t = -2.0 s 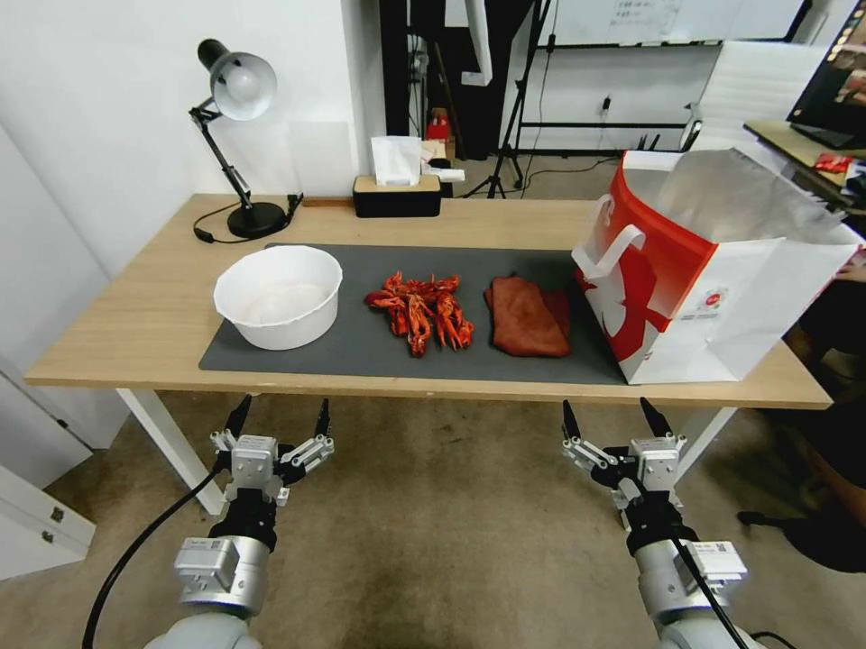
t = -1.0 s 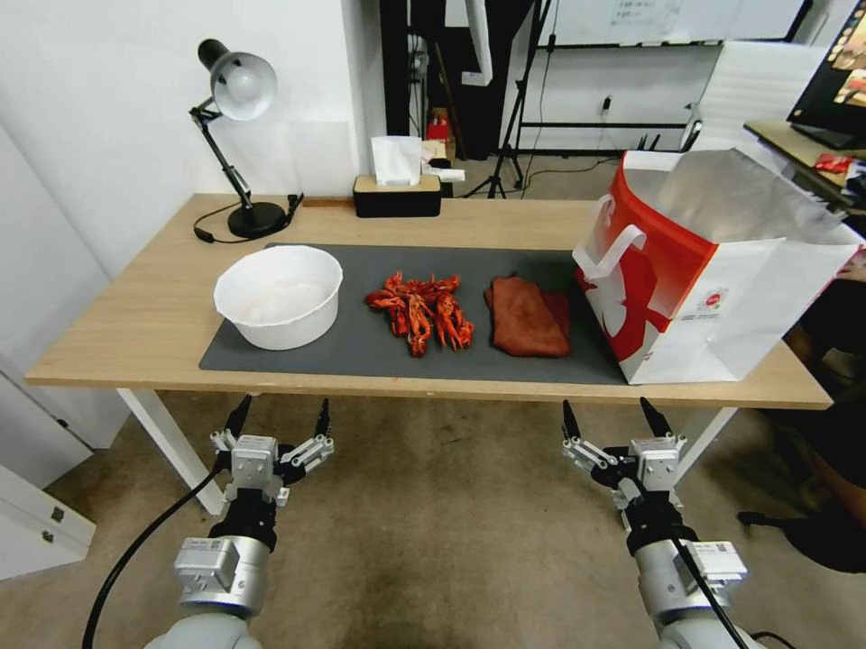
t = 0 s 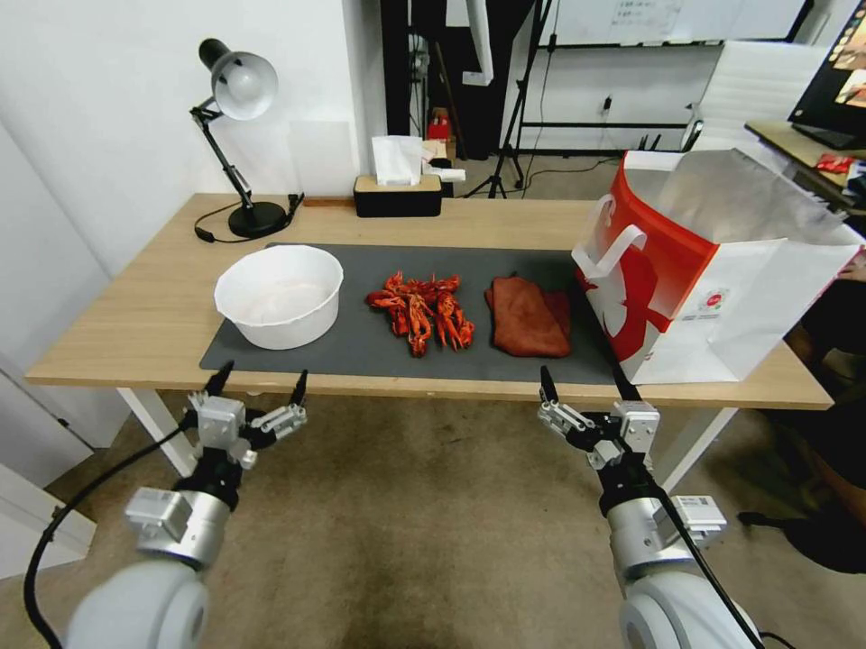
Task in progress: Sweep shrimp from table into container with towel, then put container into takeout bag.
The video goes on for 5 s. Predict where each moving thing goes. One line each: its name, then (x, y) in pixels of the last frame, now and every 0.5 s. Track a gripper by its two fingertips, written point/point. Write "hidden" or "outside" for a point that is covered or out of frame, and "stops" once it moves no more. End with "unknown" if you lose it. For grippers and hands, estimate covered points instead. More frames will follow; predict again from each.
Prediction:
white round container: (279, 297) (279, 297) (279, 297) (279, 297) (279, 297) (278, 296) (290, 302) (326, 312) (411, 434) (422, 498) (408, 452)
robot's left gripper: (235, 372)/(305, 379) (237, 311)/(294, 347) (254, 289)/(284, 342) (279, 298)/(294, 350) (279, 306)/(286, 354) (281, 321)/(284, 347) (281, 336)/(281, 337) (334, 367)/(334, 368) (389, 530)/(389, 530) (397, 572)/(397, 572) (389, 504)/(389, 505)

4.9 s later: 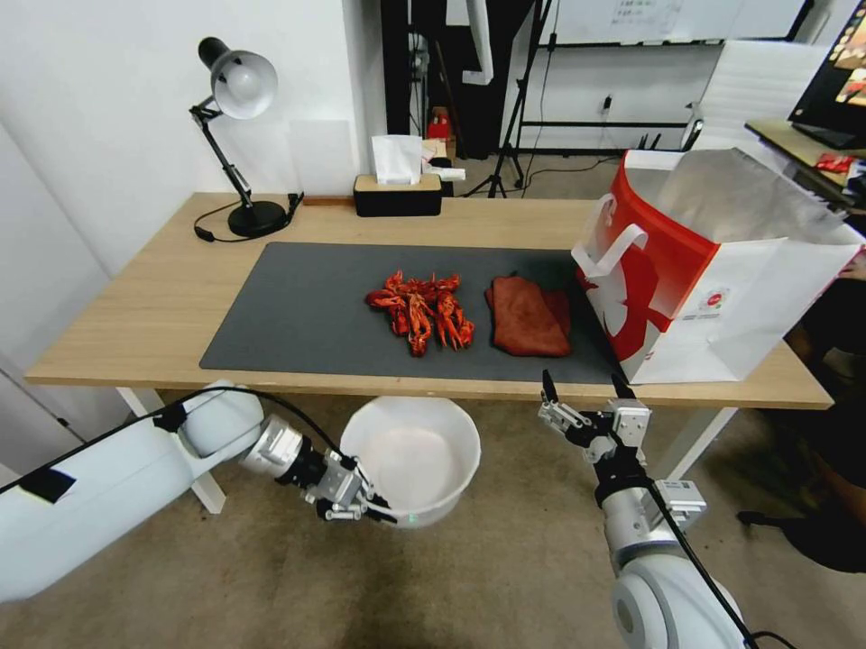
white round container: (410, 458) (401, 426) (399, 426) (397, 425) stops
reddish-brown towel: (528, 318) (528, 318) (528, 318) (528, 318) (528, 318) (527, 317) (526, 314) (522, 312) (515, 310) (508, 290) (499, 259)
robot's left gripper: (392, 517)/(392, 517) (385, 476)/(385, 476) (384, 475)/(384, 476) (382, 474)/(382, 474) (382, 471)/(382, 472) stops
robot's right gripper: (614, 377)/(548, 372) (613, 370)/(546, 365) (595, 327)/(532, 324) (573, 313)/(516, 309) (556, 311)/(501, 310) (548, 317)/(495, 317) (543, 325)/(509, 324) (526, 330)/(520, 330) (521, 328)/(516, 328) (517, 302)/(511, 301) (506, 252)/(501, 252)

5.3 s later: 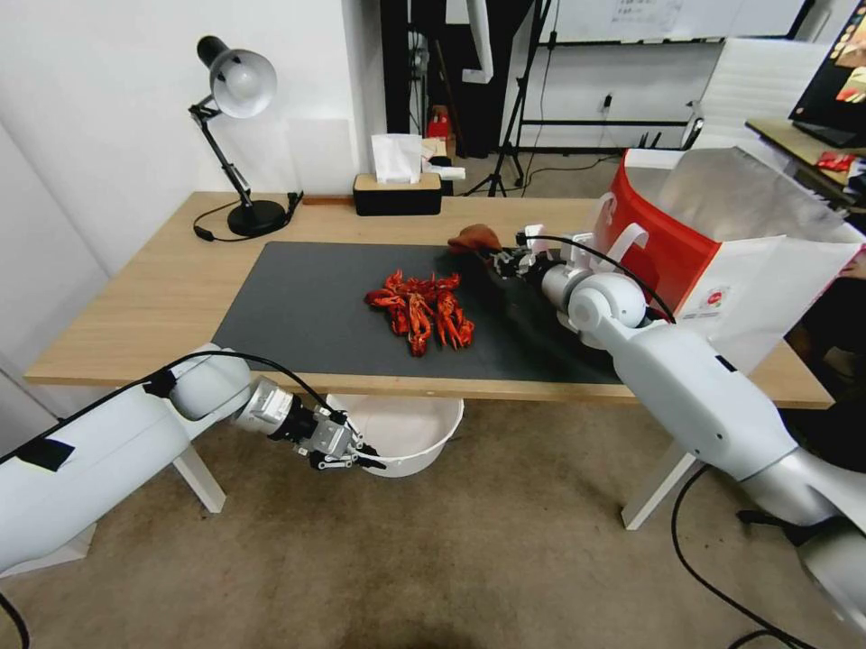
white round container: (395, 419) (393, 419) (398, 422) (405, 426) (411, 428) (416, 430) (419, 433) stops
pile of red shrimp: (422, 311) (422, 311) (422, 312) (422, 315) (421, 318) (420, 322) (418, 327) (415, 334) (412, 343) (410, 362) (407, 376)
reddish-brown towel: (484, 247) (467, 258) (452, 267) (448, 276) (449, 283) (451, 291) (451, 298) (450, 307) (448, 316) (443, 327) (440, 343)
robot's left gripper: (381, 464)/(381, 465) (379, 465)/(379, 465) (386, 472)/(386, 472) (392, 471)/(392, 471) (398, 476)/(398, 476) (402, 481)/(402, 481) stops
robot's right gripper: (493, 248)/(489, 249) (481, 255)/(477, 257) (464, 273)/(461, 275) (460, 283)/(456, 286) (460, 300)/(457, 302) (467, 311)/(464, 313) (463, 320)/(459, 323) (462, 332)/(458, 335) (455, 343)/(451, 346) (456, 352)/(452, 355) (453, 368)/(449, 372)

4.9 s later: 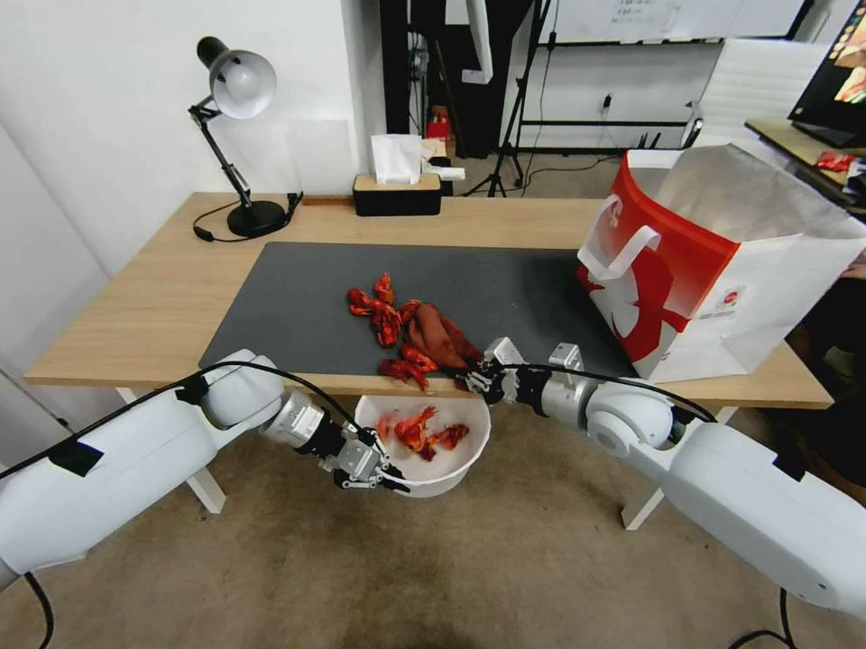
white round container: (422, 437) (413, 433) (407, 430) (404, 429) (397, 432) (386, 437) (375, 438) (382, 439) (379, 438) (376, 433) (374, 430)
pile of red shrimp: (409, 375) (402, 381) (401, 387) (398, 387) (394, 388) (387, 391) (380, 392) (383, 395) (378, 402) stops
reddish-brown towel: (441, 339) (433, 357) (422, 373) (444, 297) (436, 255) (413, 239) (387, 257) (363, 281) (356, 303) (361, 319) (367, 327)
robot's left gripper: (405, 487)/(405, 487) (399, 482)/(399, 483) (394, 480)/(394, 480) (393, 479)/(393, 479) (380, 480)/(380, 480) (371, 486)/(371, 486) (361, 490)/(361, 491) (367, 491)/(367, 491) (365, 490)/(365, 490) (362, 483)/(362, 483) (364, 480)/(363, 480)
robot's right gripper: (454, 365)/(450, 369) (446, 377)/(443, 382) (442, 385)/(438, 390) (463, 315)/(459, 319) (466, 255)/(462, 259) (425, 237)/(422, 240) (395, 254)/(393, 258) (381, 289)/(379, 293) (376, 312)/(374, 316) (380, 328)/(378, 333) (386, 332)/(385, 337)

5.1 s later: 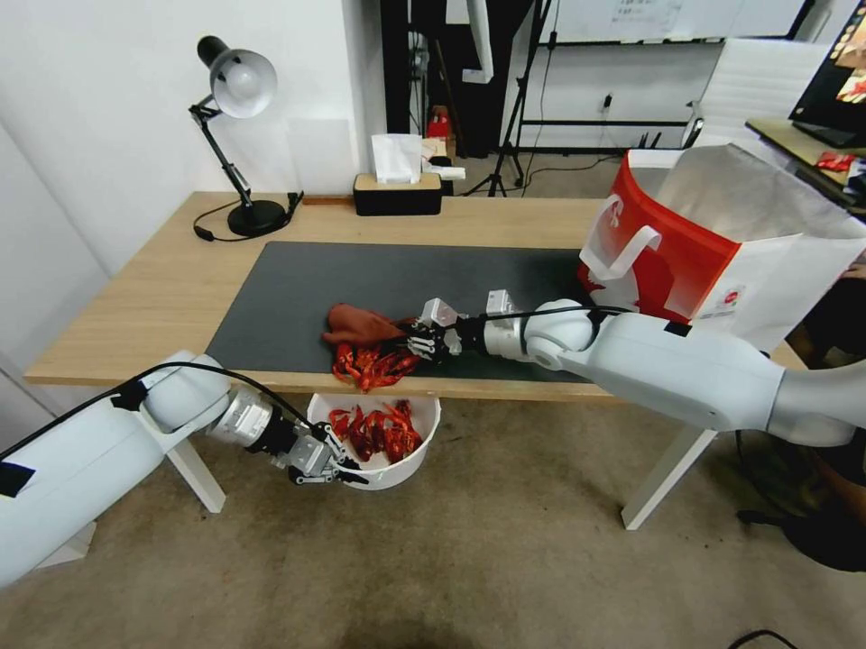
pile of red shrimp: (375, 404) (376, 414) (378, 422) (377, 423) (377, 424) (377, 425) (378, 426) (378, 427) (376, 426) stops
reddish-brown towel: (368, 329) (366, 342) (358, 359) (363, 352) (389, 304) (426, 277) (446, 289) (425, 303) (398, 317) (378, 337) (365, 363)
robot's right gripper: (387, 333)/(386, 338) (386, 345)/(384, 350) (381, 359)/(380, 365) (376, 371)/(375, 377) (395, 281)/(393, 286) (445, 272)/(442, 276) (471, 297)/(468, 301) (441, 321)/(438, 325) (409, 331)/(406, 335) (401, 344)/(398, 349) (388, 372)/(385, 378)

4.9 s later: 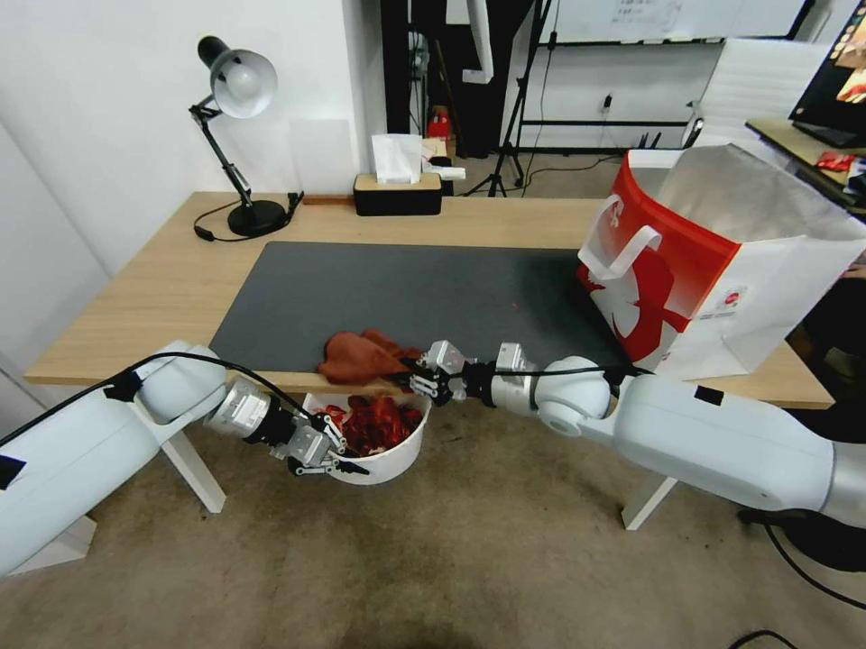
white round container: (365, 425) (365, 424) (370, 429) (371, 432) (375, 437) (375, 439) (378, 443) stops
pile of red shrimp: (371, 423) (370, 423) (374, 428) (375, 431) (379, 435) (377, 438) (380, 441) stops
reddish-brown towel: (367, 358) (359, 382) (358, 395) (362, 403) (363, 402) (368, 329) (443, 304) (518, 279) (521, 299) (521, 306) (522, 308)
robot's left gripper: (364, 470)/(364, 470) (365, 469)/(365, 469) (366, 477)/(366, 477) (366, 479)/(365, 479) (364, 485)/(364, 486) (363, 490)/(362, 490) (361, 496)/(361, 497) stops
robot's right gripper: (390, 366)/(388, 372) (383, 392)/(380, 398) (381, 405)/(379, 411) (384, 409)/(381, 415) (384, 406)/(381, 412) (390, 332)/(387, 337) (444, 285)/(440, 289) (515, 284)/(511, 287) (530, 311)/(525, 315) (550, 311)/(519, 332) (569, 298)/(517, 326)

